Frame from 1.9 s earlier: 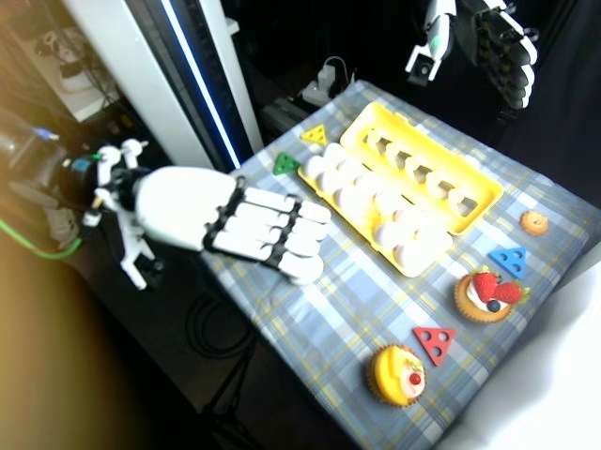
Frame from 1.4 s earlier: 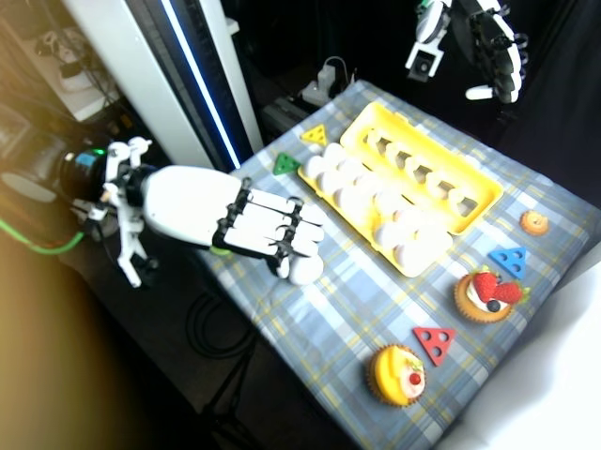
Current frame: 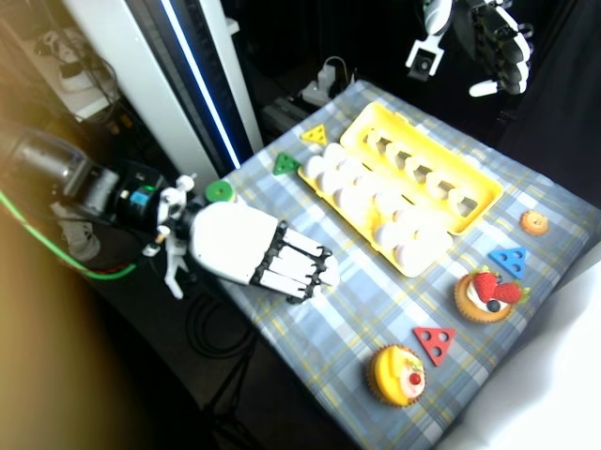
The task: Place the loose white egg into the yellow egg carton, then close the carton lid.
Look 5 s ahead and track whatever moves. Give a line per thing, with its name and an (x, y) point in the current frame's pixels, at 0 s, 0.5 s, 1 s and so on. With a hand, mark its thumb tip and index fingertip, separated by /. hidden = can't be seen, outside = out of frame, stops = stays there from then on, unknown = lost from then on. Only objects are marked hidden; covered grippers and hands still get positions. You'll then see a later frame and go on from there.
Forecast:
white egg: (305, 268) hidden hidden hidden hidden (316, 293) (277, 292) (294, 278) (293, 277) (292, 277) hidden
left robot hand: (293, 251)/(336, 264) (301, 232)/(345, 236) (308, 212)/(354, 207) (319, 192)/(367, 180) (349, 187)/(390, 173) (330, 198)/(418, 168) (315, 169)/(411, 149) (268, 202)/(346, 204) (273, 225)/(341, 225) (278, 246)/(335, 248) (283, 261)/(326, 268)
right robot hand: (432, 32)/(522, 66) (432, 28)/(524, 56) (432, 23)/(527, 46) (433, 20)/(530, 38) (436, 21)/(533, 39) (438, 19)/(534, 39) (437, 21)/(532, 39) (432, 16)/(537, 34) (434, 17)/(538, 34) stops

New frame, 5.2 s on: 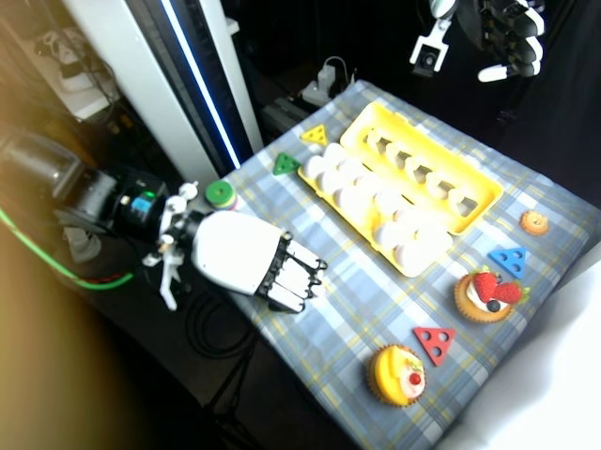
white egg: hidden hidden hidden hidden hidden (316, 225) (322, 226) (328, 227) (334, 229) stops
left robot hand: (286, 264)/(322, 273) (284, 249)/(326, 254) (312, 195)/(359, 183) (310, 192)/(377, 169) (308, 189)/(395, 155) (306, 186)/(413, 141) (306, 182)/(408, 142) (306, 177)/(402, 142) (305, 173)/(396, 143) (297, 191)/(399, 157) (299, 190)/(402, 155)

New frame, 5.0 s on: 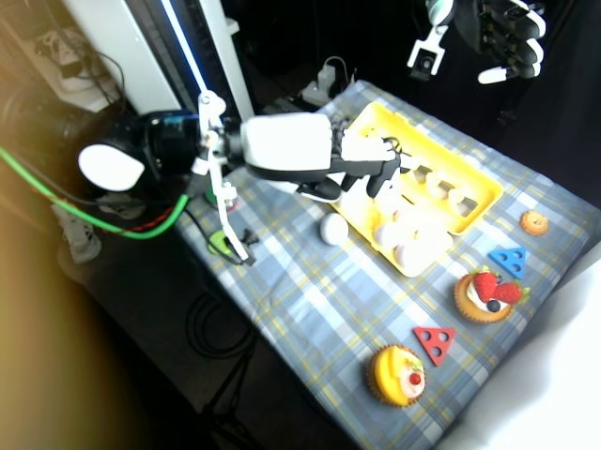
left robot hand: (299, 190)/(402, 155) (296, 192)/(380, 176) (298, 207)/(369, 197) (300, 222)/(357, 217) (257, 217)/(310, 219) (275, 207)/(333, 198) (287, 215)/(345, 206) (299, 221)/(347, 212) (305, 225)/(341, 218) (313, 220)/(345, 212) (324, 202)/(366, 190)
right robot hand: (436, 23)/(540, 37) (436, 23)/(542, 37) (437, 21)/(542, 34) (439, 19)/(542, 32) (439, 19)/(543, 32) (441, 17)/(543, 32) (443, 14)/(546, 29) (443, 15)/(546, 30) (443, 17)/(546, 30) stops

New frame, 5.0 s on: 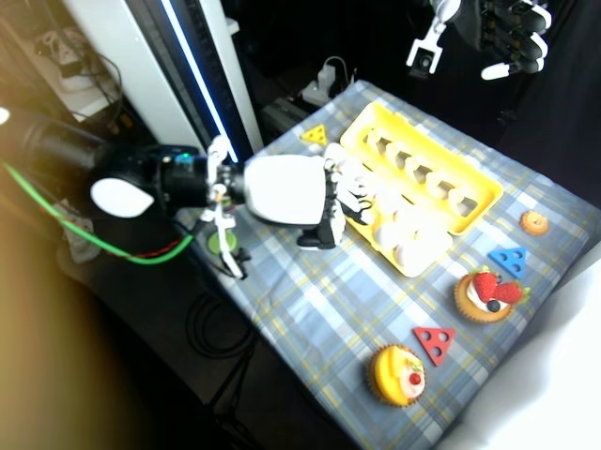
yellow egg carton: (400, 188) (400, 188) (400, 188) (400, 188) (400, 188) (400, 188) (400, 188) (394, 189) (389, 191) stops
left robot hand: (324, 202)/(366, 190) (352, 189)/(395, 178) (344, 186)/(424, 166) (316, 182)/(406, 168) (269, 178)/(361, 170) (239, 177)/(330, 170) (235, 178)/(327, 174) (237, 177)/(329, 174) (237, 178)/(330, 176) (234, 181)/(326, 180) (231, 184)/(324, 182)
right robot hand: (445, 20)/(546, 30) (445, 20)/(546, 30) (445, 20)/(546, 30) (445, 20)/(547, 30) (453, 14)/(543, 43) (469, 26)/(526, 89) (454, 70)/(483, 140) (440, 75)/(461, 147) (427, 50)/(453, 135) (412, 36)/(443, 130) (417, 53)/(445, 137)

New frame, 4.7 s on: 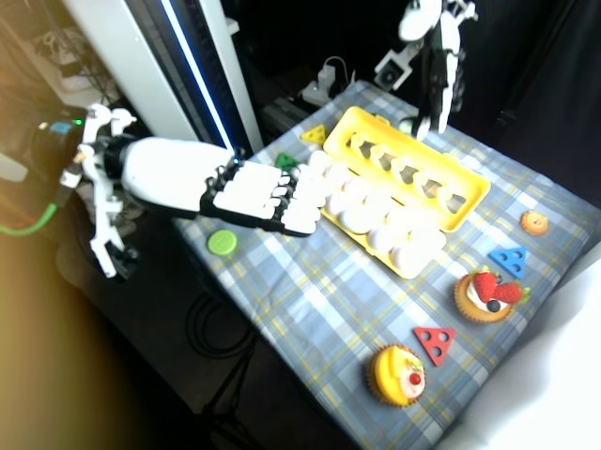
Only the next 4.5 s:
white egg: (359, 218) (359, 218) (354, 222) (350, 224) (349, 225) (347, 226) (345, 228) stops
yellow egg carton: (388, 191) (388, 191) (382, 194) (377, 196) (375, 196) (371, 197) (366, 199) (357, 212) stops
left robot hand: (231, 184)/(324, 182) (231, 184)/(325, 182) (233, 185)/(325, 183) (234, 186)/(325, 184) (235, 187)/(326, 185) (235, 188)/(326, 187) (235, 189)/(326, 189) (232, 192)/(324, 196) (227, 188)/(320, 193) (210, 171)/(316, 173)
right robot hand: (408, 37)/(439, 131) (423, 64)/(450, 141) (427, 82)/(448, 152) (426, 93)/(444, 158) (418, 90)/(437, 160) (404, 77)/(425, 162) (391, 64)/(413, 165) (354, 105)/(375, 199) (372, 76)/(398, 169) (414, 34)/(472, 106)

